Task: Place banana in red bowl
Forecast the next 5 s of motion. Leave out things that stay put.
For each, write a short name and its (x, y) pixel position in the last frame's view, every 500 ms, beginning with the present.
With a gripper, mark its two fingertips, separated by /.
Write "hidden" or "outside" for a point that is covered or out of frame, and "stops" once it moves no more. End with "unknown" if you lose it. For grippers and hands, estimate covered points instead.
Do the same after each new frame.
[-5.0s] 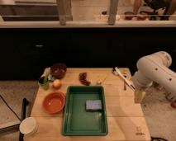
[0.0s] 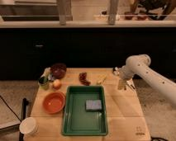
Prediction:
robot's right gripper: (118, 90)/(116, 74) (118, 89)/(116, 73) (118, 88)/(117, 73) (118, 88)/(117, 73) (118, 88)/(117, 74) (116, 88)/(112, 73) (113, 89)/(107, 74) (110, 89)/(103, 74) (108, 89)/(101, 75) (107, 89)/(99, 75) (107, 89)/(98, 76)

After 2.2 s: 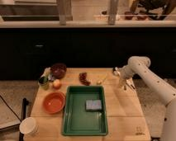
robot's right gripper: (118, 88)/(117, 73) (115, 88)/(110, 73) (112, 89)/(105, 74) (110, 89)/(103, 74) (108, 89)/(100, 75) (107, 89)/(99, 76) (106, 89)/(98, 76) (104, 88)/(99, 79) (103, 84)/(102, 83) (103, 84)/(103, 83) (105, 88)/(100, 79)

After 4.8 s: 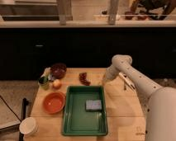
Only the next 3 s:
robot's right gripper: (104, 86)/(101, 81) (106, 90)/(98, 77) (106, 89)/(97, 76) (106, 89)/(97, 76) (104, 89)/(98, 79) (102, 85)/(101, 83) (103, 84)/(102, 83)

